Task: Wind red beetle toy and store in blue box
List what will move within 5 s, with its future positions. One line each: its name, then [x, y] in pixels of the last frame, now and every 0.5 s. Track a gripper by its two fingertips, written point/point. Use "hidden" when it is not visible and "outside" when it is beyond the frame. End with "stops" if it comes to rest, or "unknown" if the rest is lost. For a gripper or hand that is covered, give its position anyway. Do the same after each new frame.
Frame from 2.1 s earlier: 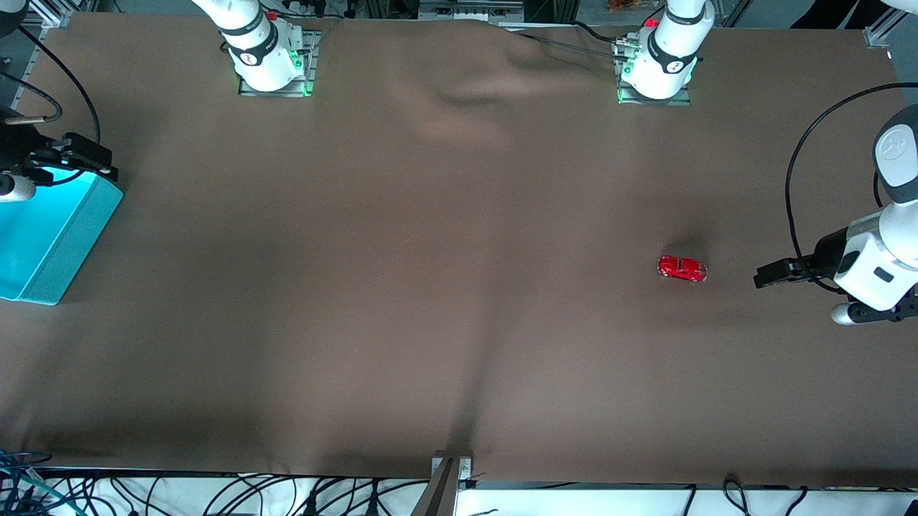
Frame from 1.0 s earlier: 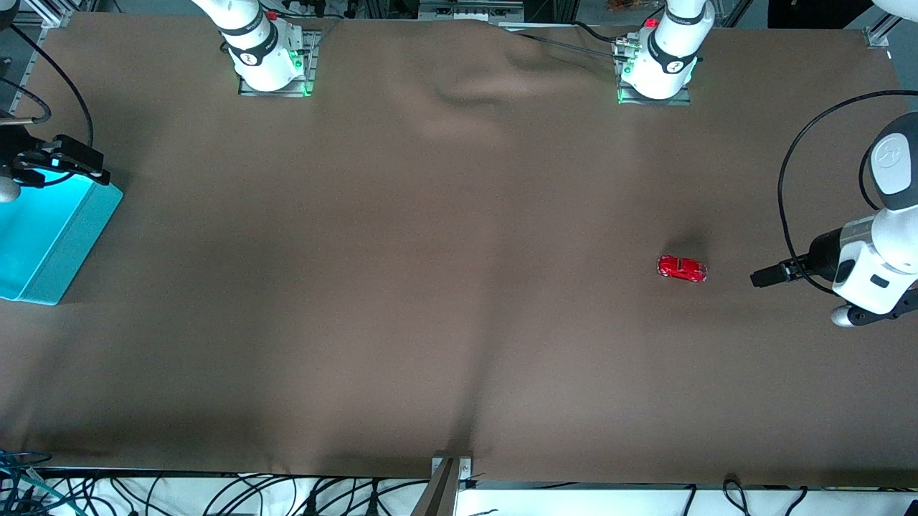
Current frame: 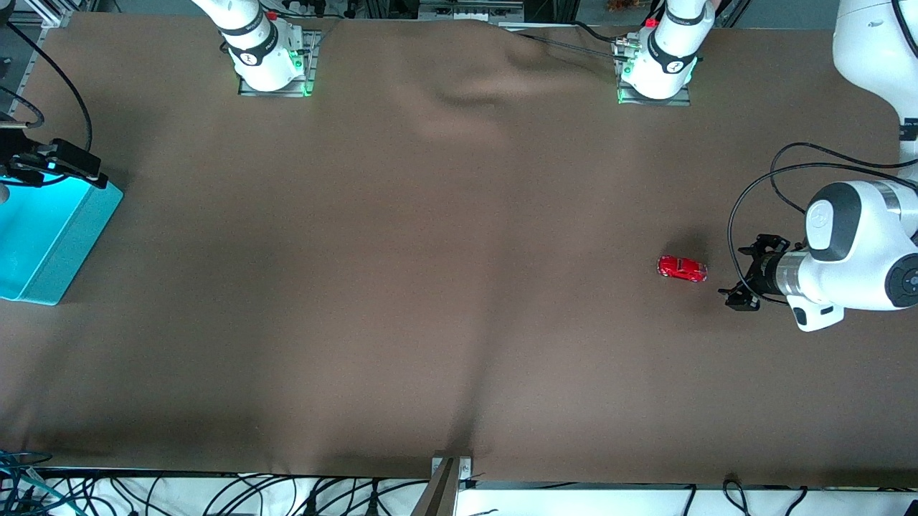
red beetle toy car: [681, 268] [681, 268] [681, 268] [680, 266] [678, 264] [663, 267] [647, 269] [645, 269] [649, 269] [664, 271] [684, 273]
robot's left gripper: [722, 291]/[740, 253] [708, 295]/[713, 256] [693, 286]/[694, 249] [682, 279]/[683, 243] [680, 270]/[680, 252] [667, 281]/[668, 262] [646, 278]/[647, 259] [645, 278]/[645, 260] [647, 279]/[649, 261] [663, 280]/[664, 262] [685, 282]/[687, 264]

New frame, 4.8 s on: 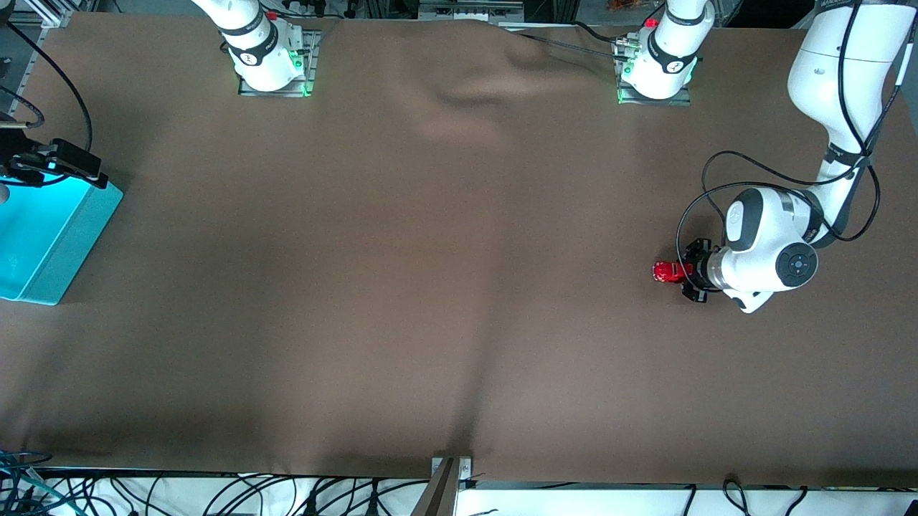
red beetle toy car: [676, 272] [696, 273] [711, 274] [718, 274] [719, 275] [679, 268] [559, 249] [439, 231] [361, 220] [338, 218] [336, 218]
robot's left gripper: [677, 281]/[679, 263] [698, 283]/[700, 264] [717, 283]/[719, 265] [720, 284]/[721, 265] [727, 284]/[728, 266] [736, 295]/[737, 268] [734, 295]/[736, 268] [732, 295]/[733, 268] [728, 302]/[731, 269] [732, 315]/[741, 277] [744, 315]/[771, 282]

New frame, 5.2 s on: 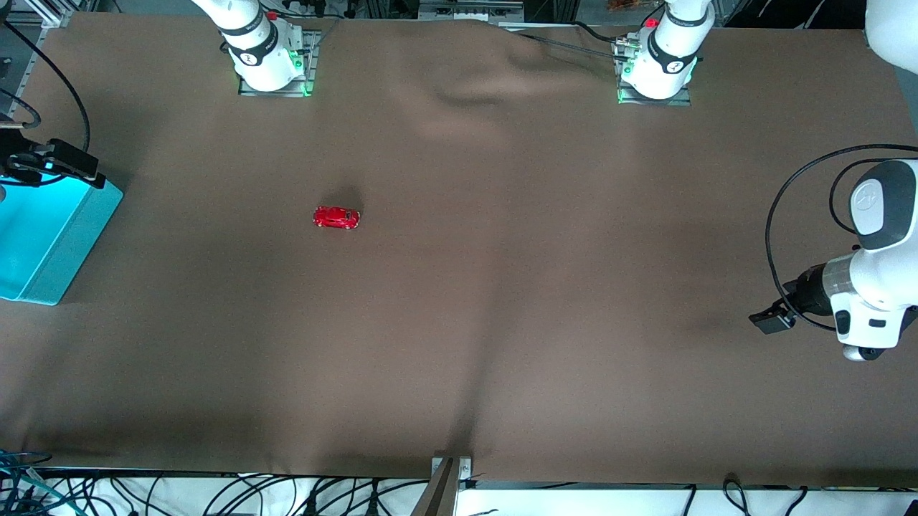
robot's left gripper: [754, 319]/[785, 289] [773, 306]/[814, 284] [795, 293]/[844, 275] [778, 289]/[828, 273] [766, 275]/[820, 263] [756, 271]/[812, 259] [759, 257]/[821, 252] [752, 235]/[811, 241] [761, 226]/[819, 234] stops
robot's right gripper: [42, 182]/[100, 183] [42, 182]/[101, 183] [38, 179]/[96, 180] [45, 179]/[103, 178] [44, 179]/[103, 179] [41, 177]/[99, 179] [44, 178]/[101, 180] [65, 187]/[118, 195] [104, 195]/[149, 212] [150, 205]/[188, 231] [198, 205]/[228, 237]

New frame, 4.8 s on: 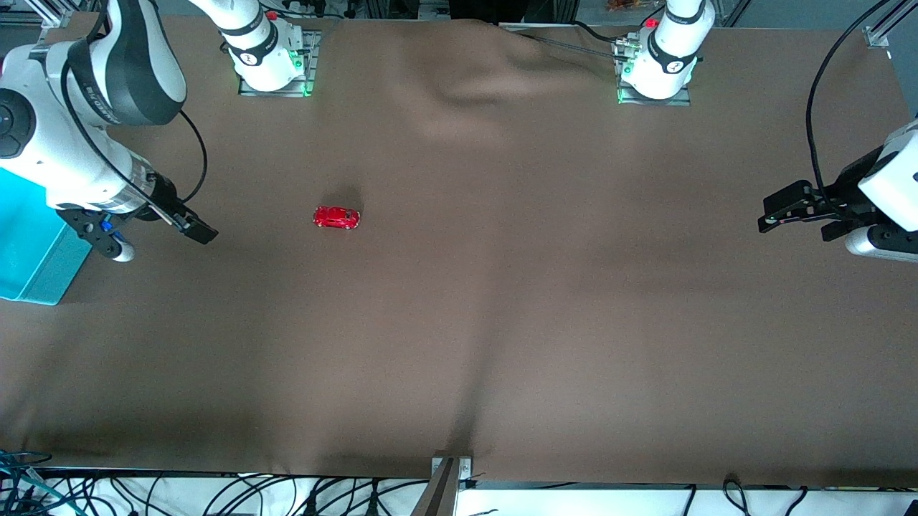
robot's right gripper: [178, 206]/[211, 235] [221, 208]/[248, 240] [258, 212]/[274, 248] [287, 209]/[297, 247] [307, 204]/[313, 241] [312, 200]/[314, 237] [329, 194]/[326, 231] [339, 184]/[336, 218] [341, 189]/[338, 220] [342, 198]/[340, 215] [341, 199]/[339, 216]

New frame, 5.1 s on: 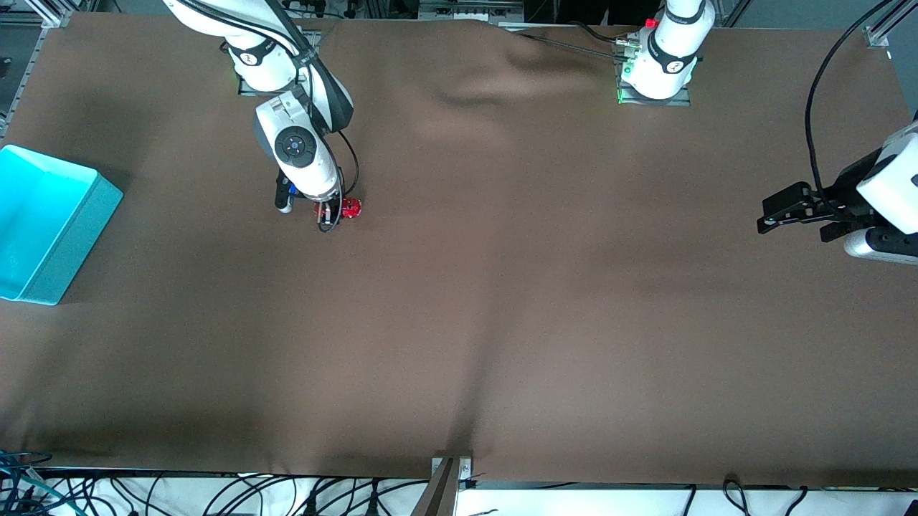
red beetle toy car: [339, 209] [323, 216] [300, 226] [268, 225] [230, 221] [182, 216] [138, 210] [97, 205] [62, 200] [39, 199] [30, 198]
robot's right gripper: [339, 201]/[338, 218] [323, 207]/[324, 225] [299, 218]/[303, 236] [262, 217]/[270, 235] [228, 211]/[239, 227] [174, 208]/[189, 222] [129, 203]/[146, 215] [87, 196]/[106, 205] [52, 191]/[72, 198] [31, 193]/[51, 199] [21, 194]/[41, 199]

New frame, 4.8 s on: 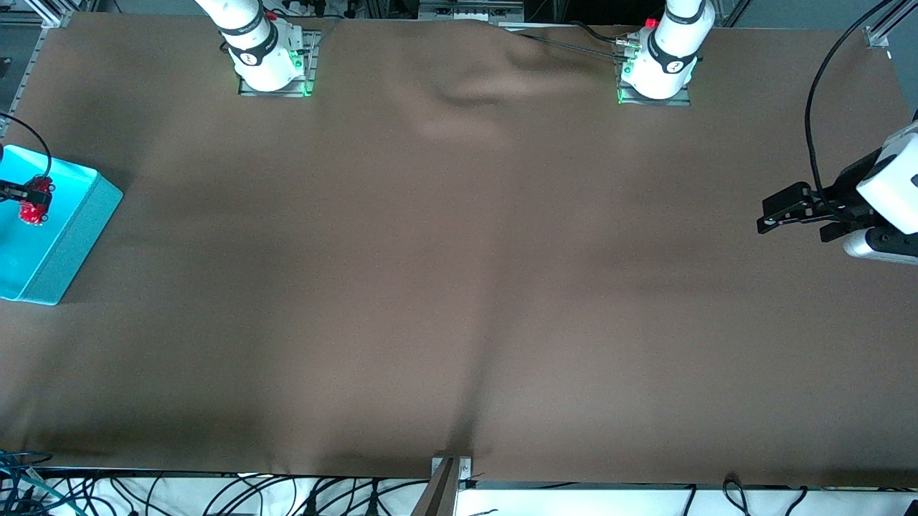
robot's right gripper: [27, 194]/[47, 199] [12, 187]/[32, 192] [26, 197]/[44, 201] [27, 200]/[45, 204] [38, 207]/[55, 211] [24, 206]/[57, 214] [12, 207]/[43, 214] outside/[27, 215] outside/[23, 219] outside/[28, 204] outside/[22, 184]

